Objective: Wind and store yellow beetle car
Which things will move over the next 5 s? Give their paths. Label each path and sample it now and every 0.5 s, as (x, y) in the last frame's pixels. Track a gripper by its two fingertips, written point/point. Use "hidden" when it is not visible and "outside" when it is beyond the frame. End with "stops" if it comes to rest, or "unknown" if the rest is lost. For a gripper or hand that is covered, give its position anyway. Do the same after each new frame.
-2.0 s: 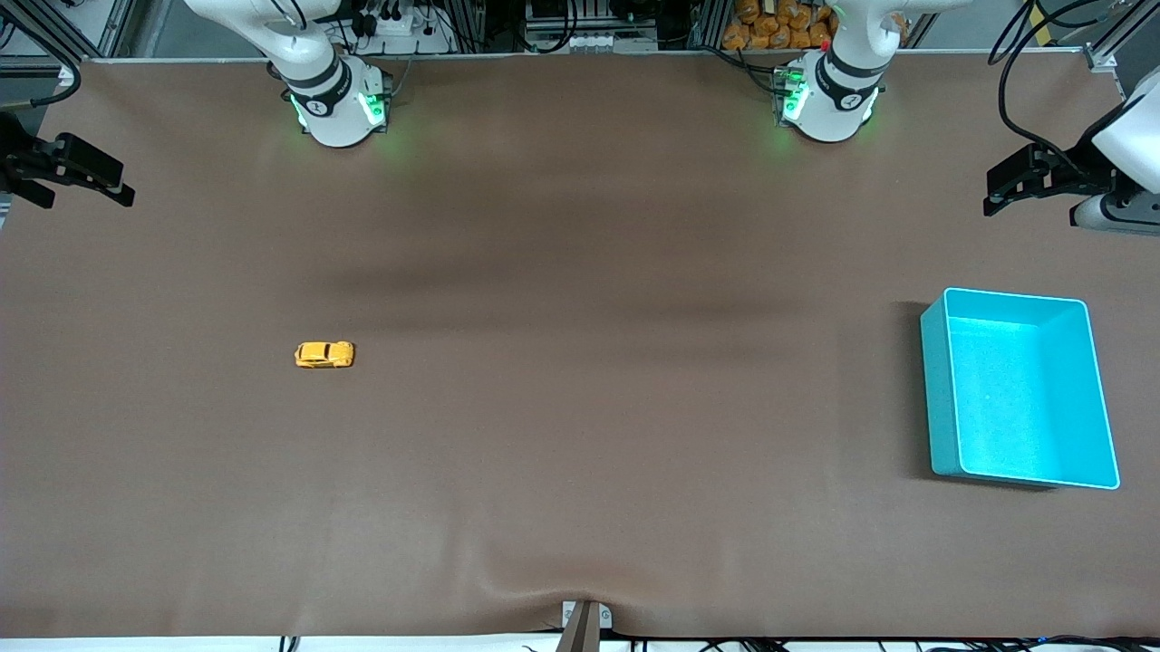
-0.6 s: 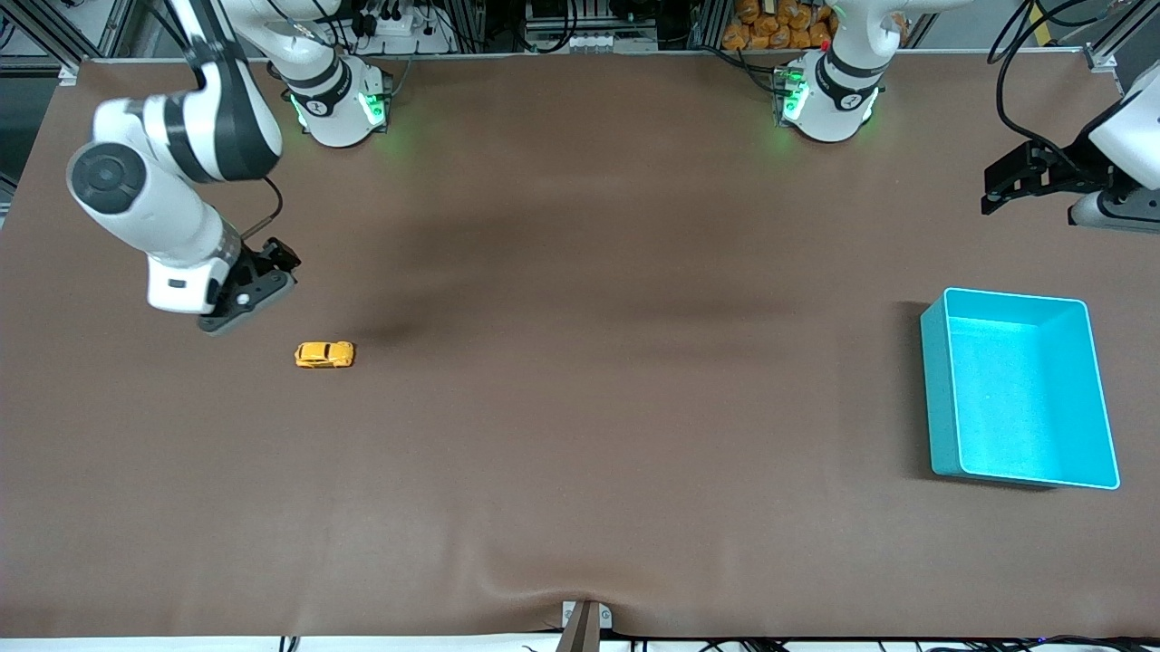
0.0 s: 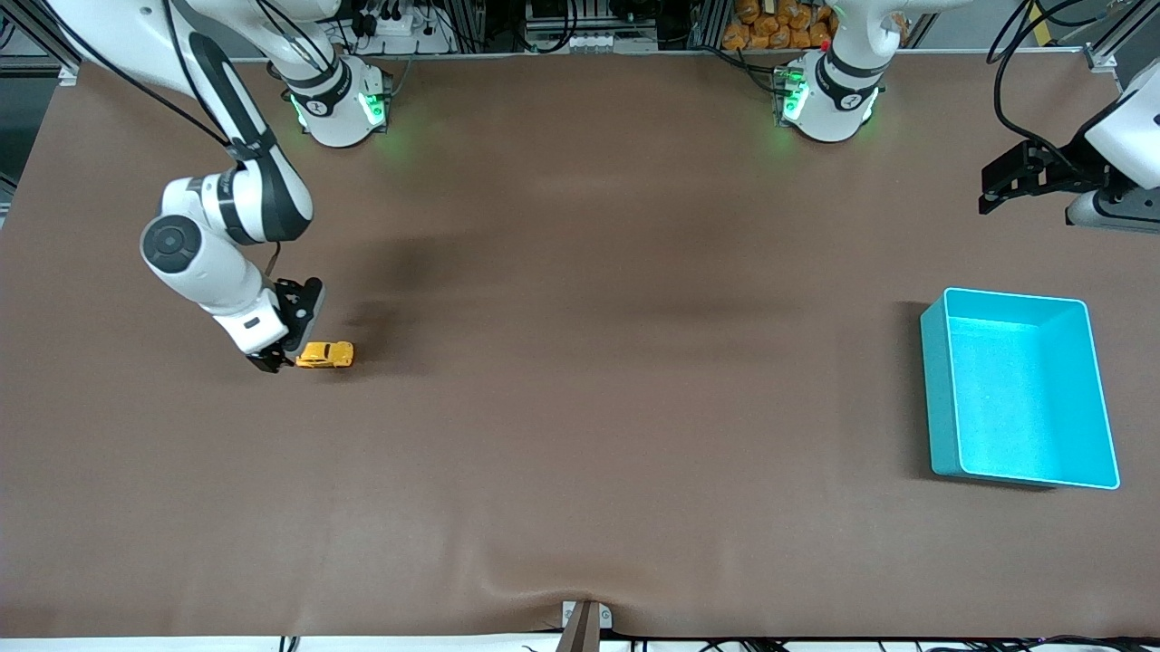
yellow toy beetle car: (324, 355) (324, 355) (322, 354) (320, 353) (308, 354) (294, 355) (276, 356) (260, 357) stops
robot's right gripper: (288, 363)/(306, 318) (316, 365)/(324, 328) (323, 359)/(327, 338) (317, 359)/(321, 341) (302, 360)/(307, 342) (288, 362)/(293, 344) (269, 362)/(275, 345) (248, 363)/(254, 345) stops

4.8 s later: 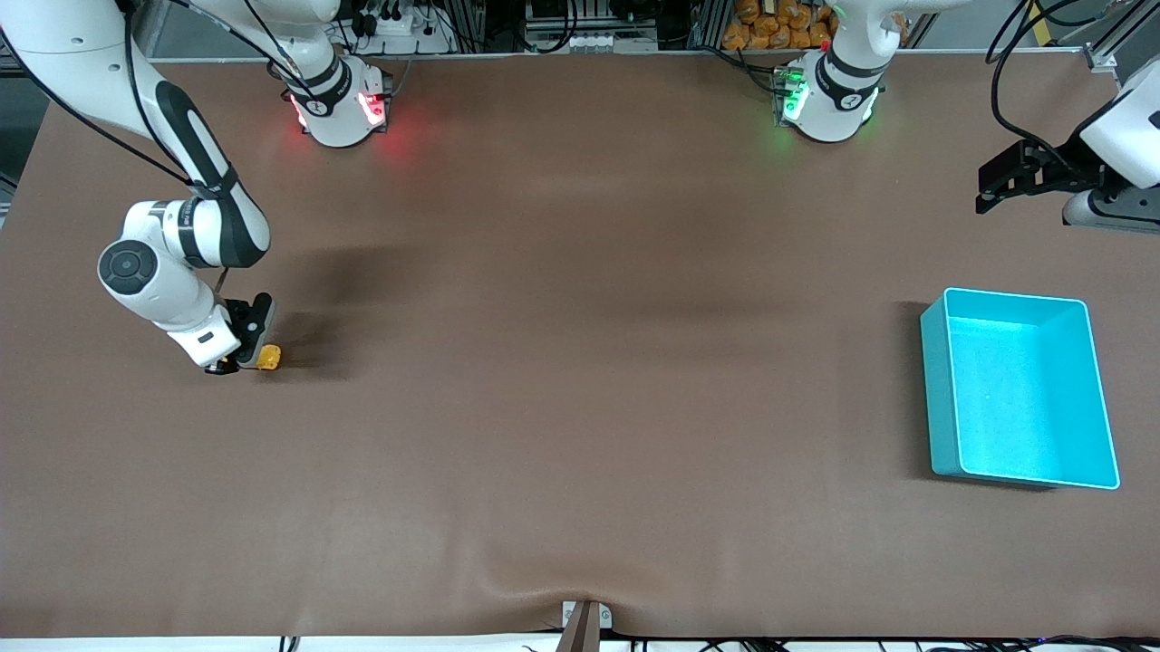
yellow toy beetle car: (252, 357) (252, 357) (234, 363) (228, 366) (295, 358) (448, 334) (522, 320) (581, 308) (614, 301) stops
robot's right gripper: (245, 363)/(251, 345) (244, 365)/(252, 344) (206, 399)/(223, 355) (202, 400)/(219, 355) (182, 396)/(199, 349) (169, 395)/(188, 348) (163, 392)/(181, 344) (154, 384)/(174, 335) (141, 381)/(170, 331) (140, 364)/(185, 320) (112, 308)/(172, 277)

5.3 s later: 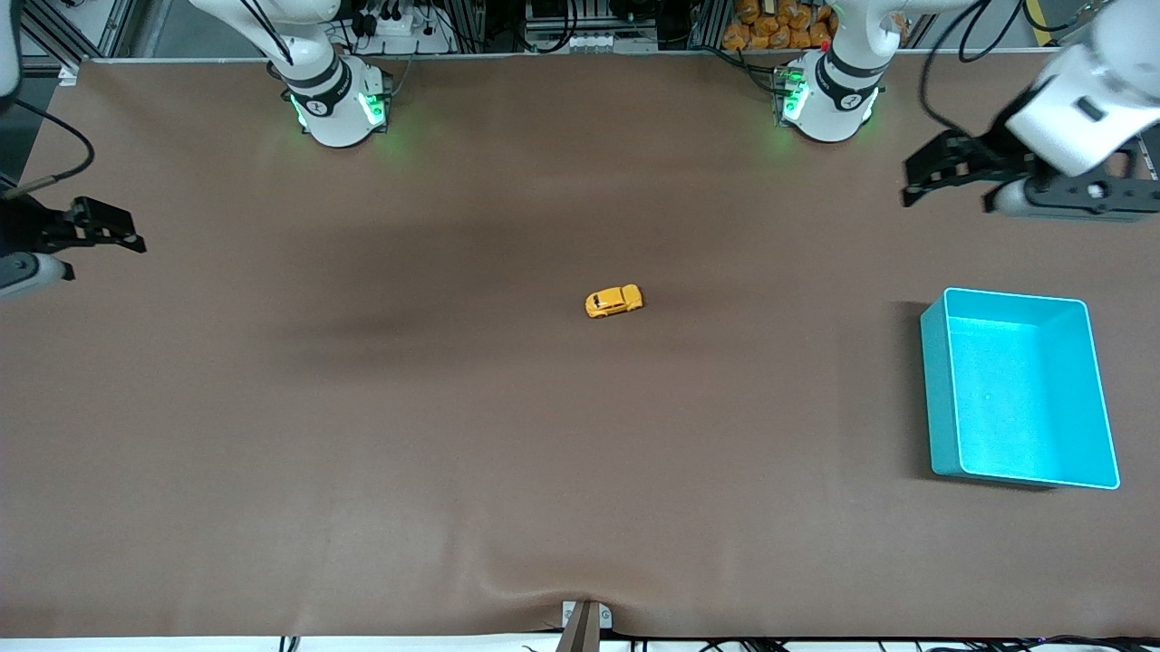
robot's left gripper: (908, 200)/(982, 205) (818, 207)/(887, 197) (728, 232)/(788, 212) (660, 263)/(710, 234) (615, 290)/(656, 256) (592, 304)/(624, 266) (585, 306)/(605, 262) (596, 309)/(598, 266) (605, 309)/(604, 267) (610, 319)/(610, 279) (610, 315)/(611, 285)
robot's right gripper: (76, 273)/(142, 247) (35, 248)/(109, 234) (37, 242)/(109, 233) (58, 237)/(129, 229) (49, 236)/(121, 228) (51, 238)/(124, 229) (21, 235)/(95, 229) stops

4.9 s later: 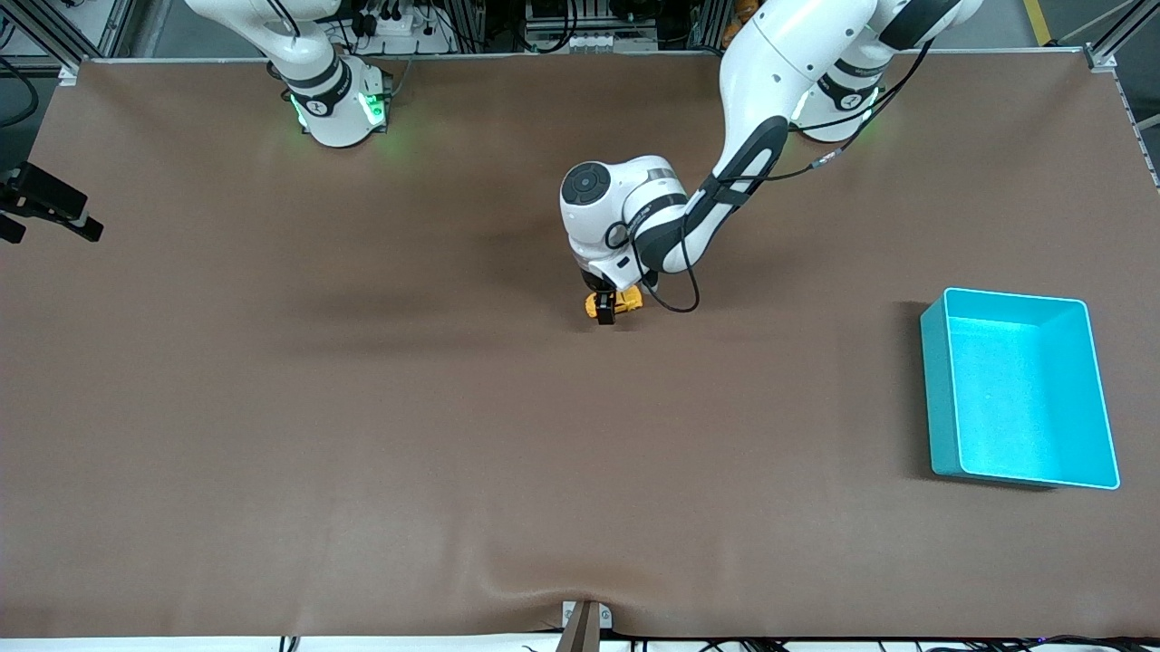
yellow toy beetle car: (614, 301) (617, 309) (664, 338) (809, 382) (959, 400) (1040, 381) (1061, 364) (1038, 374) (1018, 379) (1003, 380) (990, 380)
robot's left gripper: (609, 317)/(611, 280) (607, 314)/(609, 293) (656, 351)/(658, 329) (798, 399)/(796, 372) (961, 415)/(959, 386) (1051, 396)/(1060, 371) (1052, 369)/(1075, 356) (1023, 372)/(1050, 370) (996, 379)/(1021, 381) (978, 376)/(1019, 379) (1012, 381)/(1068, 386)

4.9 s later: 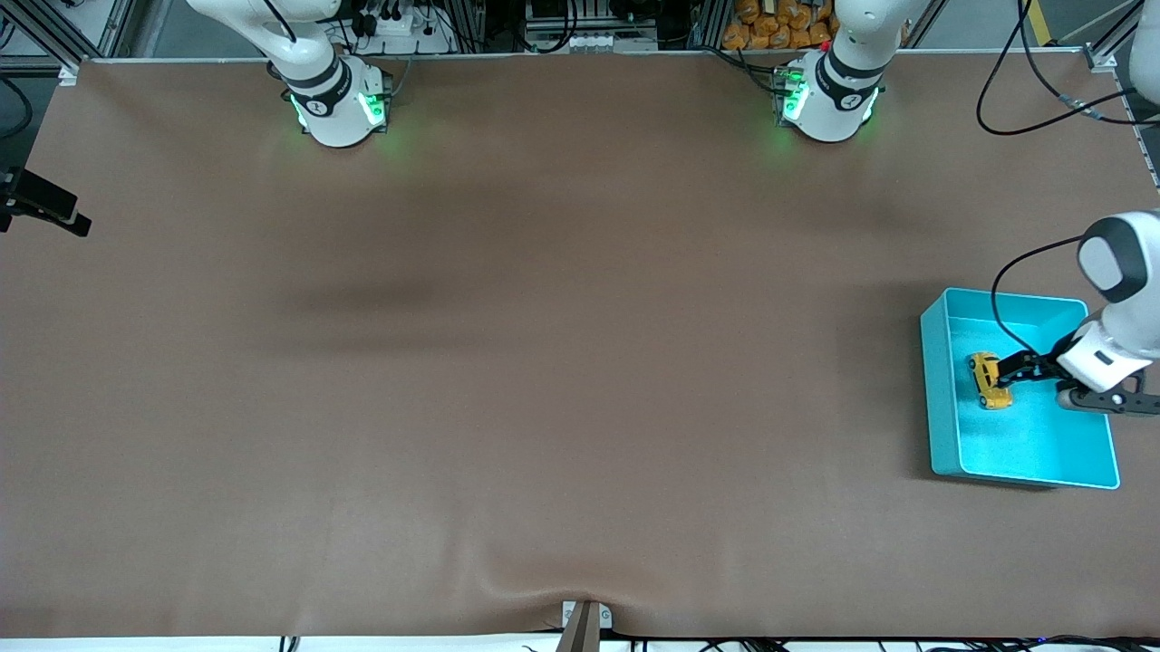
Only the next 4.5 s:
robot's left gripper: (1005, 384)/(1060, 389) (1033, 347)/(1096, 352) (1004, 303)/(1072, 303) (1001, 249)/(1077, 245) (1005, 203)/(1088, 201) (1026, 171)/(1114, 176) (1025, 175)/(1111, 180) stops

